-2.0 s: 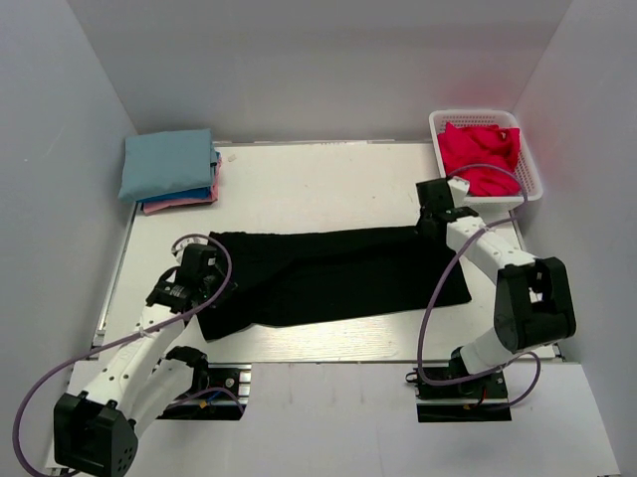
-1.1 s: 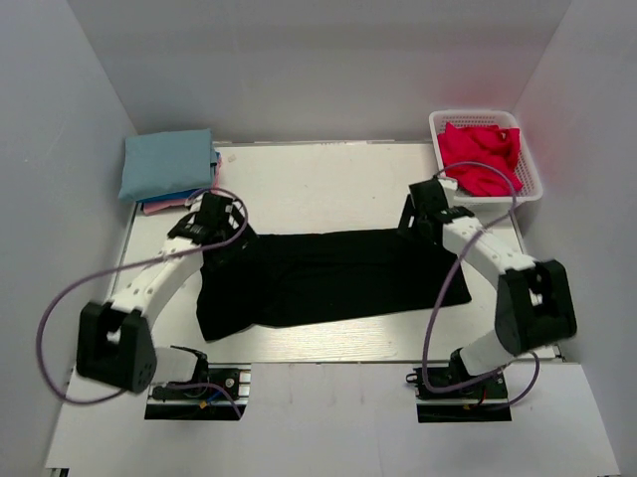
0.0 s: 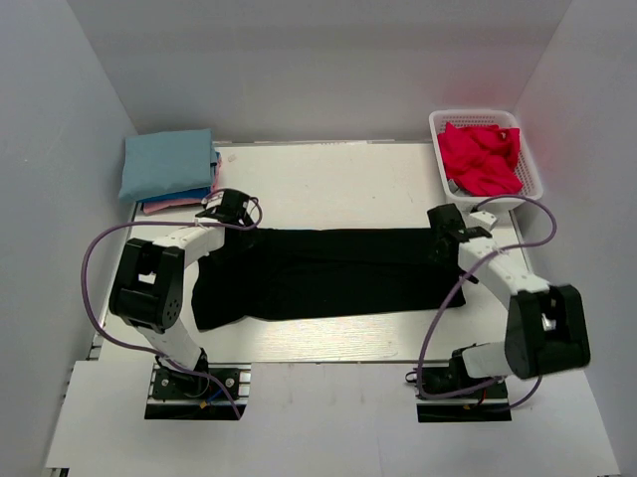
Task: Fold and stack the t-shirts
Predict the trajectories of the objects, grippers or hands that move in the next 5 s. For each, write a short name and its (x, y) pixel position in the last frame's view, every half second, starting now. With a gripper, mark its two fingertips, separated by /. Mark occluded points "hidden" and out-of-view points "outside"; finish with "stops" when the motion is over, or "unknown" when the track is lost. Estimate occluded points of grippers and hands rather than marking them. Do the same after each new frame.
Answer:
robot's left gripper: (228, 260)/(254, 245) (244, 255)/(273, 244) (253, 274)/(260, 271) (268, 277)/(268, 277) (231, 266)/(261, 254) (249, 267)/(253, 266) (231, 270)/(250, 263) (249, 276)/(251, 275) (254, 271)/(254, 271) (270, 292)/(270, 292) (268, 300)/(294, 296)
robot's right gripper: (446, 260)/(474, 275) (402, 242)/(430, 251) (399, 246)/(426, 255) stops

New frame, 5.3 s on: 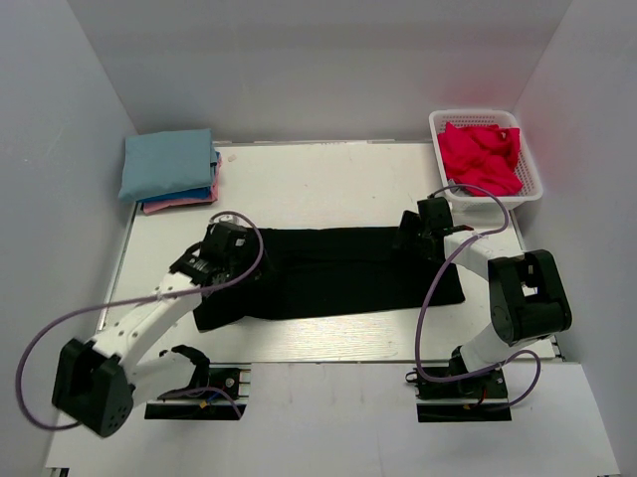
black t-shirt: (322, 273) (322, 273) (322, 273) (322, 273) (322, 273) (322, 273) (328, 266) (336, 250) (333, 246) (328, 244) (326, 243)
robot's left gripper: (244, 281)/(274, 269) (244, 279)/(268, 269) (275, 270)/(275, 270) (292, 291)/(297, 289) (286, 295)/(316, 289) (235, 277)/(262, 260) (239, 259)/(264, 243) (310, 171)/(332, 159) (324, 163)/(343, 151) (319, 156)/(337, 145) (305, 126)/(330, 118)
robot's right gripper: (396, 246)/(423, 254) (396, 245)/(423, 254) (396, 246)/(422, 254) (396, 246)/(422, 254) (396, 246)/(422, 254) (395, 240)/(422, 248) (394, 243)/(420, 250) (348, 302)/(374, 302) (327, 352)/(348, 336) (322, 319)/(347, 304) (320, 298)/(347, 289)

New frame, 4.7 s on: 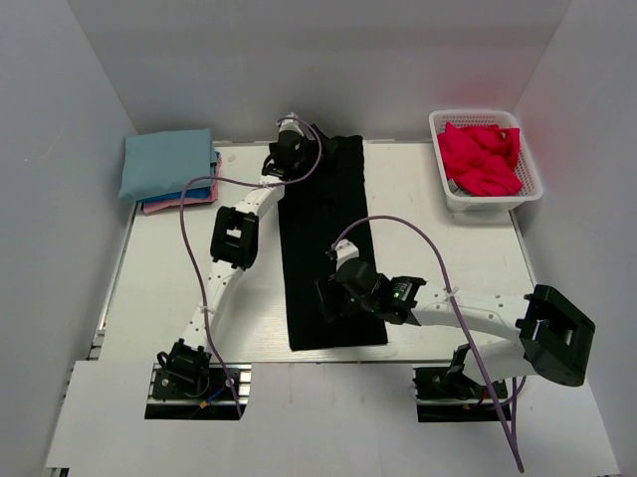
black t-shirt: (326, 243) (326, 243) (326, 243) (326, 243) (326, 243) (325, 237) (324, 220) (323, 206) (323, 200) stops
robot's left gripper: (315, 153)/(334, 143) (297, 115)/(324, 109) (278, 313)/(307, 308) (278, 353)/(303, 352) (291, 345)/(298, 345) (296, 336)/(296, 336) (307, 287)/(307, 287) (292, 233)/(292, 233) (291, 205)/(291, 205) (283, 203)/(292, 200) (250, 191)/(277, 179)
robot's right gripper: (320, 307)/(346, 294) (332, 298)/(359, 292) (364, 310)/(394, 309) (370, 335)/(399, 334) (369, 334)/(380, 335) (375, 333)/(375, 333) (369, 284)/(369, 284) (367, 225)/(367, 225) (362, 199)/(362, 199) (356, 194)/(356, 194) (354, 185)/(380, 188)

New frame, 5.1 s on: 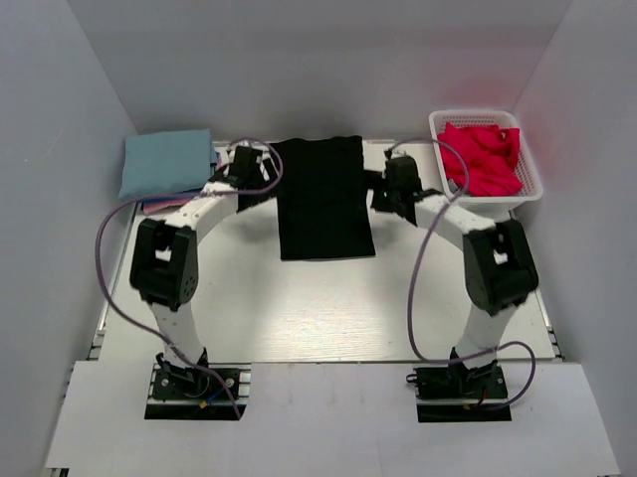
black t-shirt: (322, 199) (322, 199) (323, 200) (327, 213) (324, 237) (325, 235) (324, 232) (321, 225) (319, 224) (318, 224) (315, 220)
robot's left gripper: (252, 204)/(280, 193) (276, 257)/(299, 250) (287, 258)/(293, 256) (293, 263)/(293, 263) (299, 285)/(299, 285) (295, 260)/(295, 260) (282, 229)/(282, 229) (278, 203)/(278, 203) (264, 204)/(280, 198) (270, 198)/(297, 188) (277, 200)/(302, 191)
robot's right gripper: (357, 201)/(383, 204) (356, 238)/(381, 243) (363, 249)/(372, 251) (372, 258)/(372, 258) (388, 278)/(388, 278) (388, 241)/(388, 241) (374, 203)/(374, 203) (363, 180)/(363, 180) (351, 180)/(355, 181) (341, 182)/(362, 184) (328, 188)/(344, 192)

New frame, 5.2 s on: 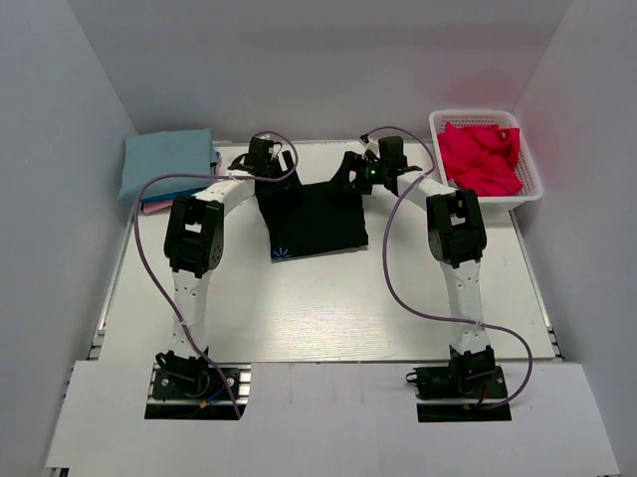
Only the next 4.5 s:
black t-shirt: (314, 219) (314, 219) (315, 218) (316, 215) (294, 201) (256, 175) (226, 151) (201, 138) (183, 147) (175, 162)
robot's left gripper: (274, 193)/(299, 185) (261, 184)/(289, 176) (264, 232)/(291, 226) (284, 220)/(288, 220) (263, 192)/(267, 193) (241, 152)/(245, 154) (205, 122)/(209, 123) (182, 108)/(186, 109) (158, 118)/(162, 119) (122, 132)/(153, 135)
robot's right gripper: (327, 186)/(343, 190) (340, 196)/(359, 197) (355, 221)/(377, 223) (366, 223)/(391, 225) (387, 232)/(414, 236) (392, 229)/(420, 234) (391, 236)/(419, 240) stops

